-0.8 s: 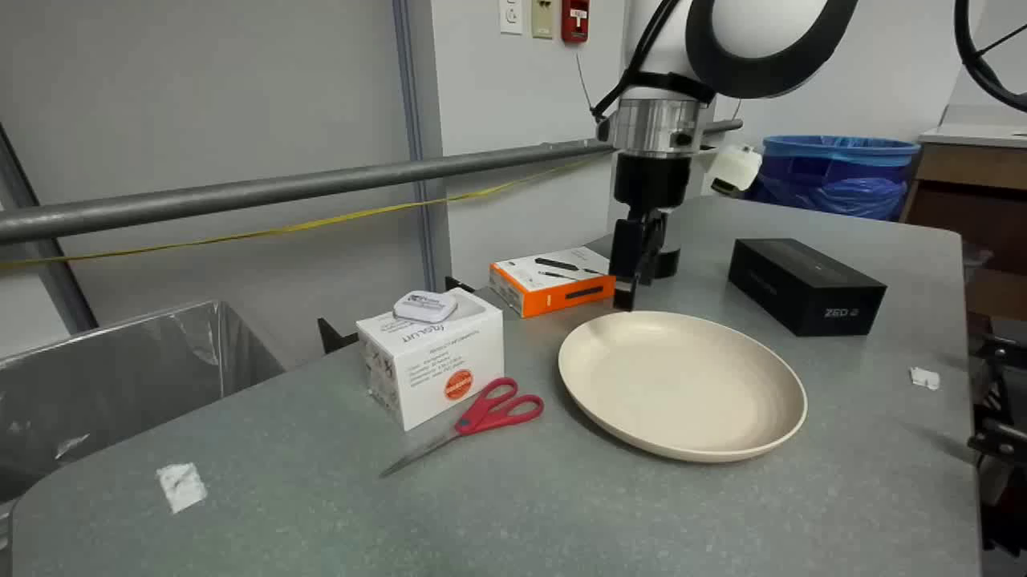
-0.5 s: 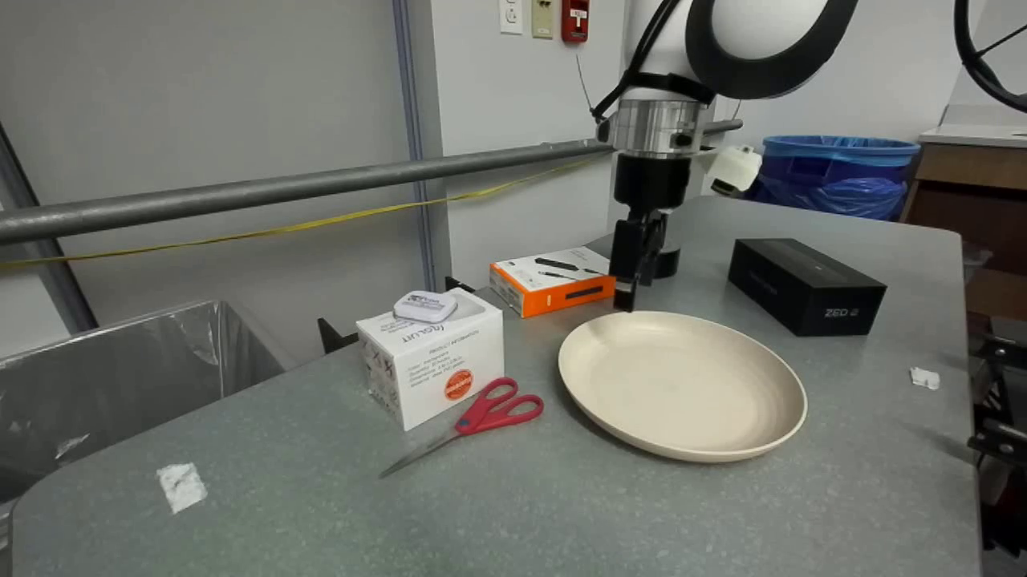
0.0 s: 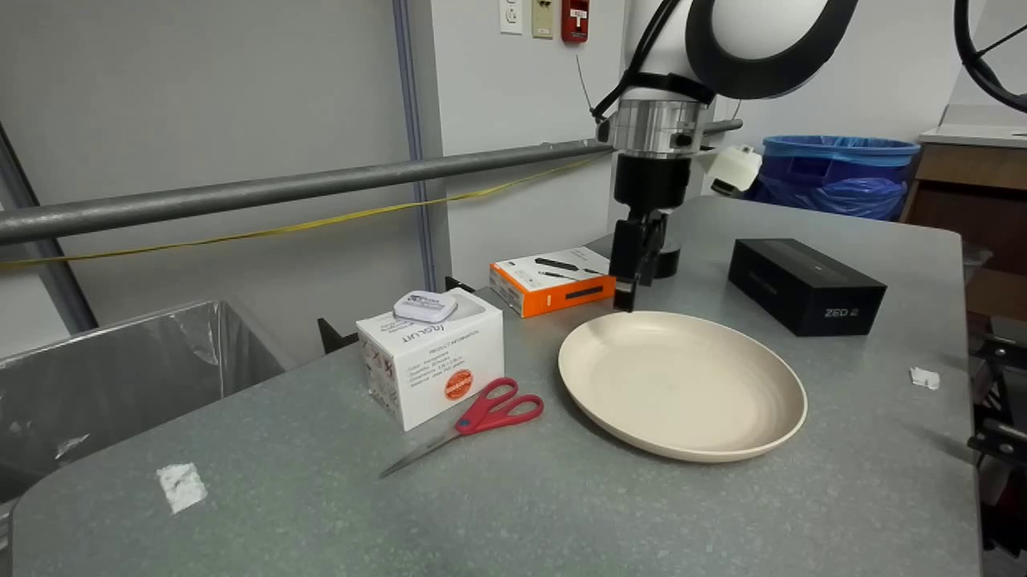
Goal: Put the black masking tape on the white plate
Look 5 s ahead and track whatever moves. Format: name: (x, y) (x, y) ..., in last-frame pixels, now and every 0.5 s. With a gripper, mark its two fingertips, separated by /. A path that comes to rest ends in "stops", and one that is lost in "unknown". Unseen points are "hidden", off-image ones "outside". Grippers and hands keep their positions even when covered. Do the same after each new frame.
black tape roll: (647, 256) (647, 256) (647, 256) (647, 256) (647, 256) (647, 256) (647, 256) (647, 256) (644, 256) (638, 237) (632, 253)
gripper: (641, 285)/(624, 309) (641, 285)/(624, 309) (641, 285)/(624, 309) (660, 251)/(641, 270) (688, 206)/(662, 220) (679, 210)/(654, 225) (650, 230)/(624, 247) (642, 245)/(616, 260) (634, 259)/(622, 263) (625, 239)/(617, 242) (624, 261)/(620, 269)

